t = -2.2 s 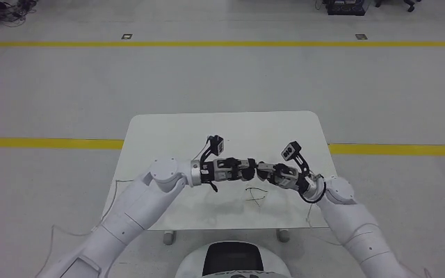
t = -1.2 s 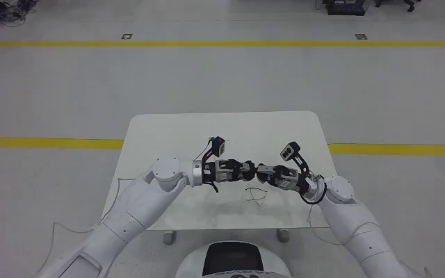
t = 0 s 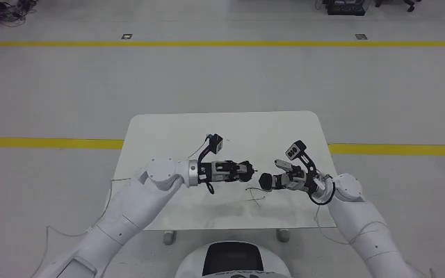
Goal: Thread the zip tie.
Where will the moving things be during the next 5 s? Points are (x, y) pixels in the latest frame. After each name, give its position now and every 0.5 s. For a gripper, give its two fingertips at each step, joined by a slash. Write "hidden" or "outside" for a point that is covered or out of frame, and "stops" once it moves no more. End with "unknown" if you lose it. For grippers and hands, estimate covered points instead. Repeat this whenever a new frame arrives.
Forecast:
small black zip tie head: (254, 171) (252, 174) (252, 176) stops
robot's left gripper: (253, 170)/(253, 170) (253, 174)/(253, 173) (252, 177)/(252, 177) stops
robot's right gripper: (278, 161)/(259, 183) (277, 163)/(258, 182) (263, 175)/(257, 181) (258, 177)/(255, 180) (257, 177)/(254, 180) (256, 178)/(254, 181) (255, 180)/(255, 180) stops

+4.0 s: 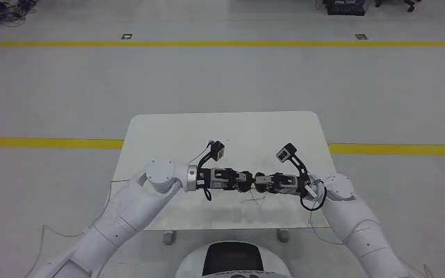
small black zip tie head: (253, 181) (252, 180) (251, 179) (249, 178) (246, 173) (234, 163) (225, 160) (223, 159) (222, 159) (223, 160) (215, 159)
robot's left gripper: (252, 181)/(253, 179) (253, 180)/(253, 180) (253, 180)/(253, 180) (251, 178)/(251, 178) (247, 170)/(247, 170) (238, 162)/(238, 162) (226, 159)/(226, 159) (222, 154)/(222, 154) (225, 159)/(225, 158) (225, 159)/(225, 158) (211, 155)/(211, 155)
robot's right gripper: (254, 181)/(254, 181) (253, 181)/(253, 181) (253, 181)/(253, 181) (273, 169)/(260, 181) (271, 167)/(264, 179) (262, 173)/(267, 176) (241, 180)/(264, 177) (238, 185)/(267, 175) (233, 189)/(264, 181) (242, 195)/(275, 182) (246, 194)/(280, 183)

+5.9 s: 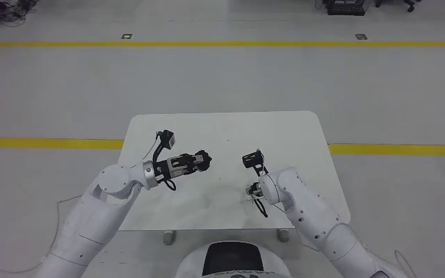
black zip tie: (254, 197) (254, 197) (254, 197) hidden hidden hidden hidden hidden hidden (256, 169) (256, 163)
robot's right gripper: (245, 193)/(279, 181) (241, 194)/(274, 182) (251, 193)/(264, 188) (252, 195)/(261, 191) (250, 196)/(260, 192) (248, 196)/(257, 193) (253, 194)/(253, 194) (250, 189)/(251, 189) (257, 180)/(257, 180) (257, 176)/(257, 176) (253, 161)/(254, 161)

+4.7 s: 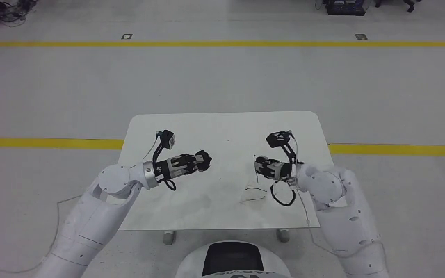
black zip tie: (256, 169) (256, 159) (256, 150) (253, 146) (247, 147) (243, 146) (241, 145) (237, 146) (234, 147) (232, 148) (231, 149)
small black zip tie head: (209, 159) (212, 160) (215, 161) (218, 162) stops
robot's left gripper: (210, 157)/(210, 157) (210, 157)/(210, 157) (212, 157)/(212, 156) (218, 159)/(218, 159) (224, 162)/(224, 162) (223, 161)/(223, 161) (221, 160)/(221, 160) stops
robot's right gripper: (254, 165)/(254, 165) (253, 156)/(253, 156) (260, 142)/(260, 142) (256, 142)/(256, 142) (249, 142)/(249, 142) (246, 143)/(246, 143) (242, 142)/(242, 142) (239, 143)/(240, 143) (235, 144)/(235, 144) stops

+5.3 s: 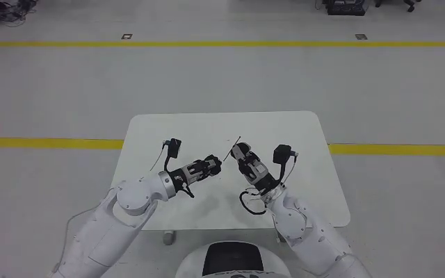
robot's right gripper: (233, 146)/(233, 146) (233, 146)/(234, 146) (232, 147)/(232, 147) (232, 147)/(233, 146) (231, 147)/(232, 147) (229, 147)/(230, 147) (227, 149)/(227, 148) (226, 150)/(226, 150) (230, 149)/(230, 149) (228, 151)/(229, 151) (227, 153)/(227, 152)

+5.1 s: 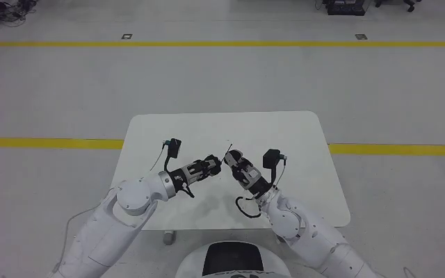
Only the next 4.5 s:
black zip tie: (225, 156) (224, 156) (226, 156) (226, 158) (227, 159) (230, 153) (236, 153) (239, 154) stops
small black zip tie head: (220, 163) (220, 163) (220, 163) (221, 164) (222, 165) (228, 161) (234, 161) stops
robot's left gripper: (219, 161)/(219, 161) (219, 161)/(219, 161) (219, 161)/(219, 161) (220, 160)/(220, 160) (223, 163)/(223, 163) (229, 159)/(229, 159) (233, 158)/(233, 158) stops
robot's right gripper: (226, 153)/(226, 153) (224, 154)/(224, 154) (229, 154)/(238, 150) (238, 151)/(245, 153) (263, 150)/(246, 166) (264, 155)/(241, 176) (265, 155)/(236, 178) (270, 152)/(236, 175) (275, 152)/(237, 175) (266, 151)/(236, 170)

